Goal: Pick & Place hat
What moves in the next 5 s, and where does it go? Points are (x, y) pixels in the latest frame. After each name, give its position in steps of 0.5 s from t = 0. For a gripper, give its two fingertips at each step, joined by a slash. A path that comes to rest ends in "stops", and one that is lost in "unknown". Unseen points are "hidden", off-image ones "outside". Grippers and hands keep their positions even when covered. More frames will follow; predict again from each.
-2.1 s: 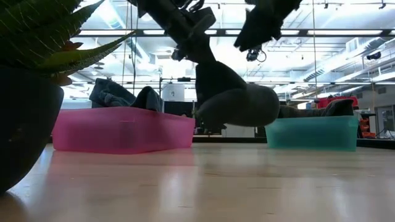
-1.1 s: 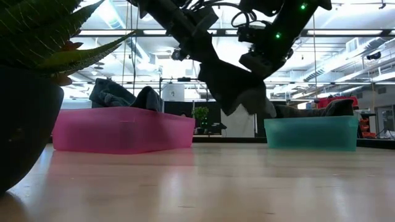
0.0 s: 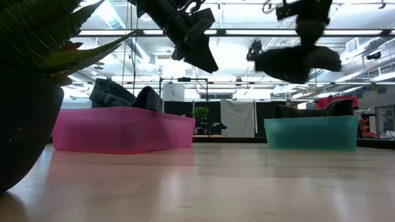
dark grey hat: (296, 64) (314, 101) (310, 105) (322, 104) (327, 108) stops
teal plastic bin: (312, 133) (312, 133) (312, 133) (322, 133) (329, 133) stops
dark brown garment: (315, 118) (315, 118) (315, 118) (327, 118) (333, 118) stops
robot's left gripper: (211, 74)/(215, 72) (210, 75)/(213, 74) (209, 75)/(213, 74) (207, 77)/(211, 76) (207, 78)/(210, 77) (207, 78)/(210, 77) (196, 68)/(199, 67) (137, 7)/(138, 4) (105, 9)/(105, 9) (96, 9)/(96, 9) (103, 30)/(103, 30)
robot's right gripper: (301, 57)/(301, 57) (317, 94)/(316, 93) (313, 102)/(313, 102) (325, 100)/(325, 100) (325, 111)/(325, 111) (326, 97)/(321, 94) (316, 60)/(314, 59) (294, 5)/(294, 6) (298, 14)/(298, 14) (303, 36)/(303, 36) (307, 49)/(307, 50)

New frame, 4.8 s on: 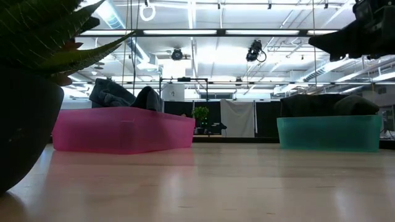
robot's left gripper: (98, 22)/(98, 22) (106, 42)/(105, 42) (106, 62)/(106, 62) stops
robot's right gripper: (308, 42)/(308, 43) (306, 56)/(305, 57) stops

